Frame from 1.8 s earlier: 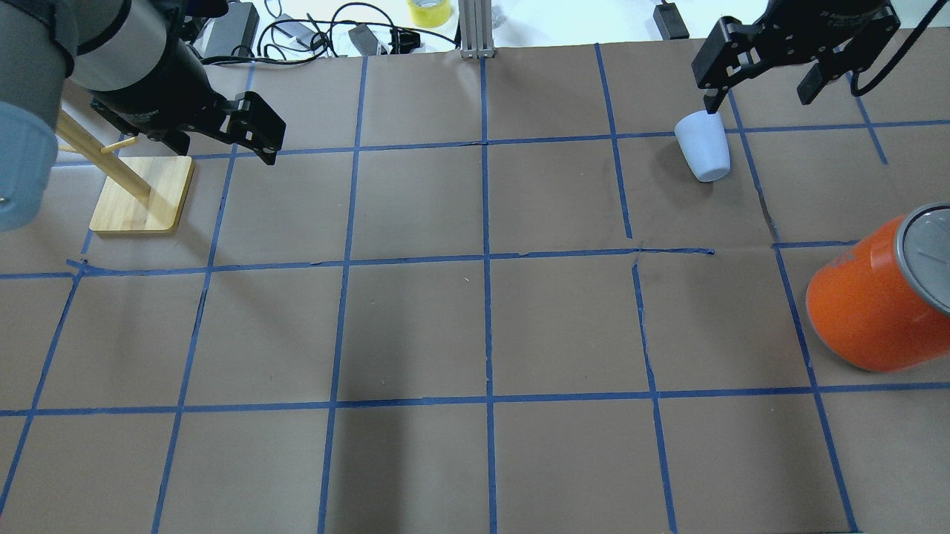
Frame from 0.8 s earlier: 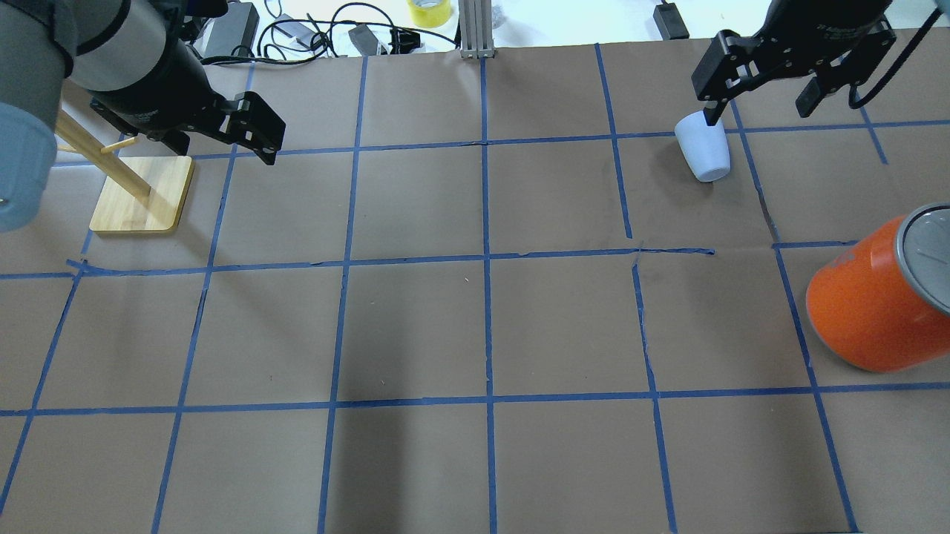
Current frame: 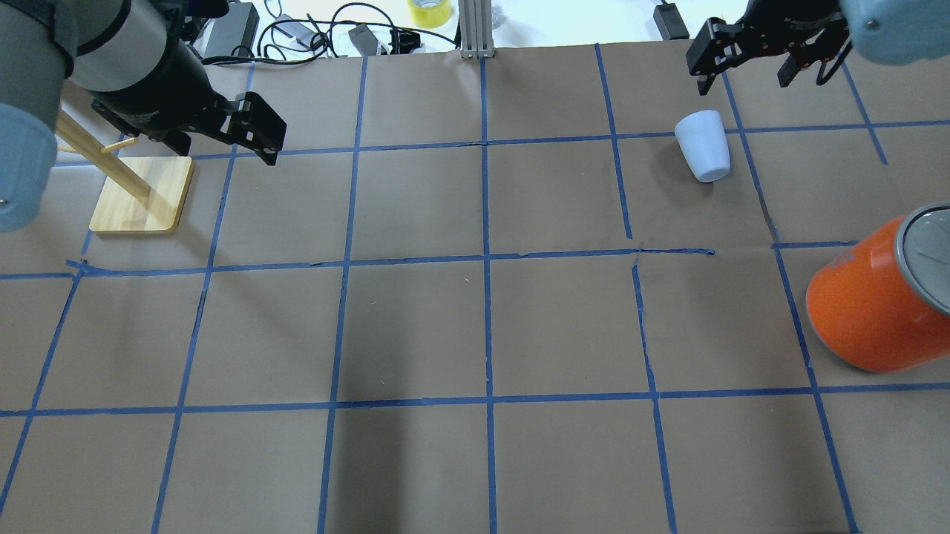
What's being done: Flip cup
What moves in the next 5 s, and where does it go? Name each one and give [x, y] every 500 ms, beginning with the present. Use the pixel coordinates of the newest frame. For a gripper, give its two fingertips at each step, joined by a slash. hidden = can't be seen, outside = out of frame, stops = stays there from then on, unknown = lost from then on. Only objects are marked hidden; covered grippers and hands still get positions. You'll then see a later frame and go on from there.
light blue cup: [704, 145] [704, 145] [704, 145] [704, 145] [704, 145] [704, 145] [704, 145] [703, 142] [651, 148] [568, 160] [506, 180]
robot's left gripper: [192, 149]/[271, 156] [192, 149]/[271, 156] [192, 149]/[271, 156] [192, 149]/[271, 156] [192, 149]/[271, 156] [192, 149]/[271, 155] [191, 148]/[271, 155] [191, 148]/[271, 156] [193, 153]/[273, 158] [207, 162]/[286, 156] [210, 164]/[289, 157]
robot's right gripper: [699, 82]/[769, 75] [692, 103]/[748, 94] [689, 118]/[740, 108] [677, 133]/[725, 125] [677, 142]/[725, 134] [677, 144]/[724, 137] [680, 146]/[719, 140] [688, 141]/[704, 139] [656, 132]/[669, 130] [555, 151]/[568, 148] [490, 177]/[504, 175]

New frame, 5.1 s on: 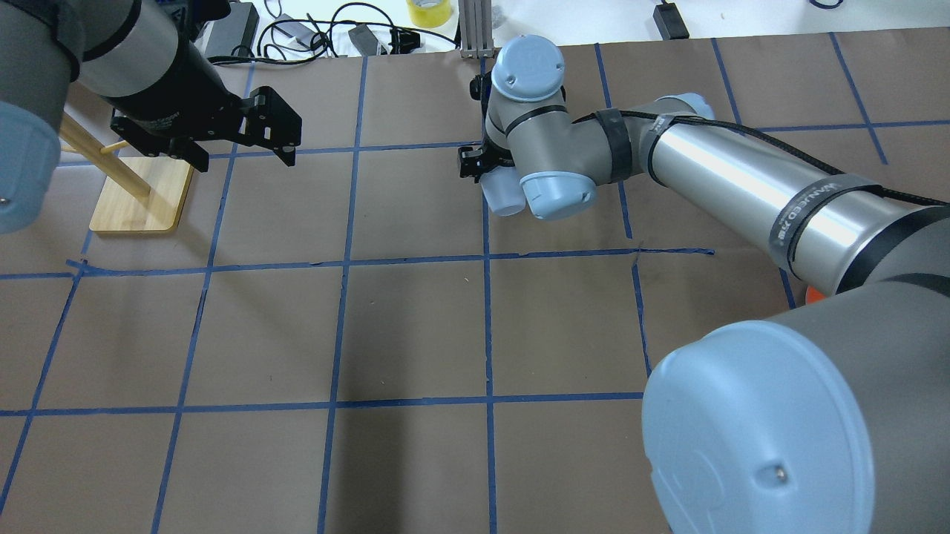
light blue cup: [500, 182] [469, 202] [450, 213] [448, 217] [452, 220] [446, 224] [440, 228] [446, 231] [451, 236] stops
robot's left gripper: [211, 164]/[289, 157] [211, 163]/[289, 157] [212, 166]/[290, 159] [210, 173]/[289, 166] [209, 188]/[288, 181] stops
robot's right gripper: [486, 180]/[499, 179] [463, 201]/[476, 201] [445, 208]/[458, 209] [445, 212]/[459, 211] [451, 216]/[462, 209] [435, 227]/[442, 216] [428, 240]/[430, 228] [434, 239]/[435, 226] [439, 247]/[439, 234] [439, 252]/[440, 228] [437, 260]/[438, 215]

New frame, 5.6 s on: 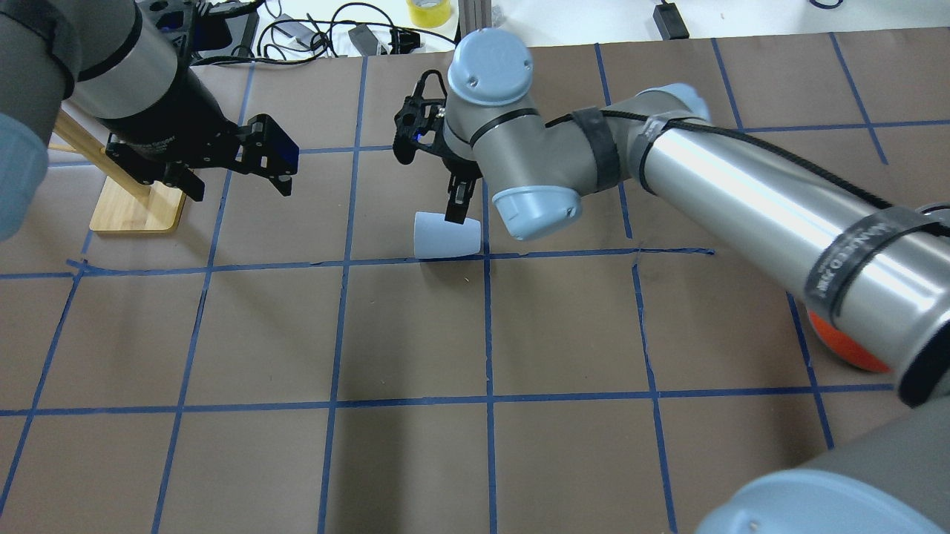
light blue cup: [447, 237] [447, 242] [447, 243] [447, 243] [447, 243] [447, 243] [441, 238] [418, 191] [358, 157] [297, 155] [273, 169]
robot's left gripper: [206, 194]/[285, 187] [216, 199]/[292, 191] [250, 217]/[315, 212] [336, 227]/[384, 220] [382, 230]/[422, 217] [408, 230]/[433, 220] [422, 227]/[429, 224] [415, 169]/[417, 168] [374, 131]/[376, 131] [303, 143]/[305, 144] [286, 161]/[288, 162]
robot's right gripper: [454, 212]/[466, 161] [573, 143]/[606, 94] [698, 132]/[756, 94] [774, 117]/[854, 98] [779, 120]/[866, 111] [710, 95]/[795, 85] [657, 98]/[739, 88] [655, 119]/[735, 111] [659, 113]/[742, 108] [668, 103]/[753, 97] [669, 97]/[754, 91]

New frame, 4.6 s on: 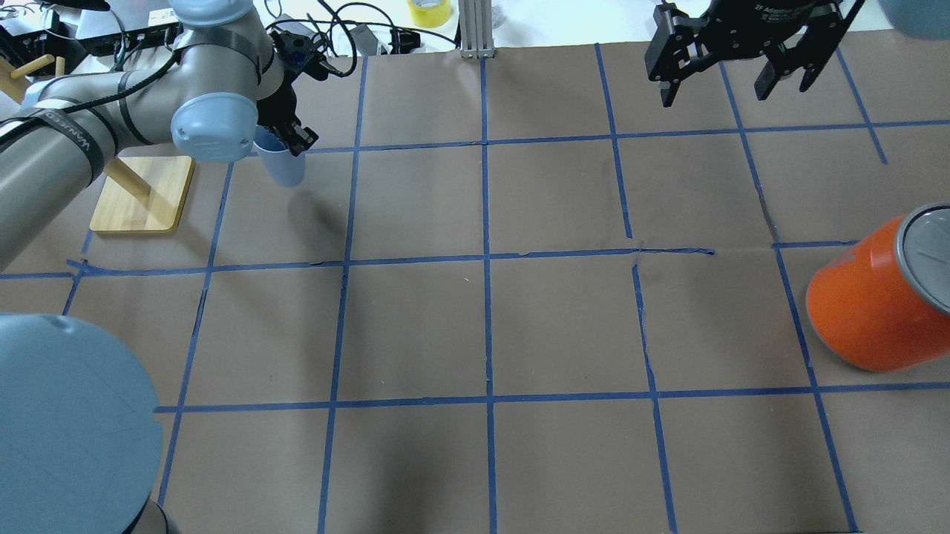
light blue cup: [281, 156] [272, 173] [273, 183] stops
robot's left gripper: [295, 147]/[297, 148] [285, 167]/[287, 168] [287, 174]/[289, 176] [267, 152]/[297, 171] [255, 128]/[309, 156] [244, 131]/[318, 147] [237, 152]/[315, 158] [238, 152]/[316, 157] [240, 150]/[318, 148] stops

